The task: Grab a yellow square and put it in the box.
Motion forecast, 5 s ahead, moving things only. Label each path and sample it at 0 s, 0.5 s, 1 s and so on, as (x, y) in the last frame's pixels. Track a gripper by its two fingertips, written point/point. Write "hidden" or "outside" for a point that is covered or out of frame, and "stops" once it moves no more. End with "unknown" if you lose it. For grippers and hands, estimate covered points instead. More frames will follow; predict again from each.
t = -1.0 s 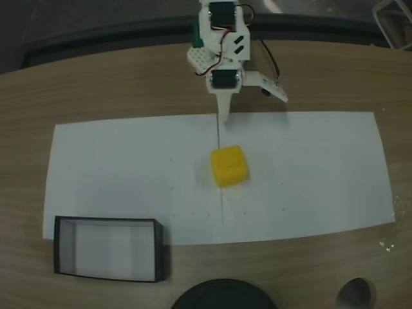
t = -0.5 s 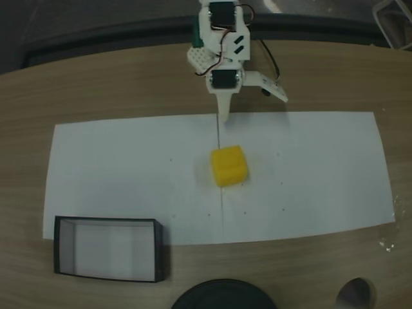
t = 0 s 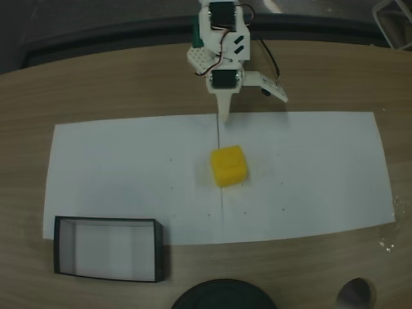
yellow cube: (229, 166) (229, 166) (229, 166) (229, 166) (229, 166) (229, 166) (229, 166) (215, 175) (151, 201) (93, 225) (105, 240)
white robot gripper: (223, 122)/(223, 120) (223, 122)/(223, 120) (223, 122)/(223, 120) (223, 122)/(223, 120) (238, 127)/(235, 124) (235, 154)/(232, 136) (232, 181)/(229, 149) (213, 195)/(215, 163) (143, 214)/(158, 186) (84, 230)/(107, 206) (105, 225)/(120, 212)

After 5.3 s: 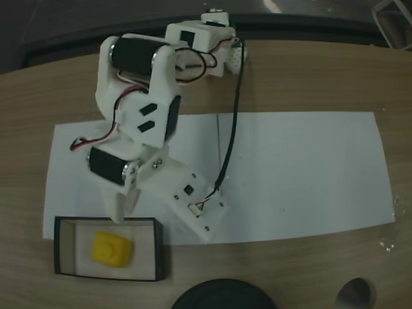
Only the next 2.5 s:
white robot gripper: (118, 223)/(127, 215) outside (231, 68)/(230, 67) (231, 91)/(231, 89) (229, 120)/(229, 117) (225, 130)/(225, 127)

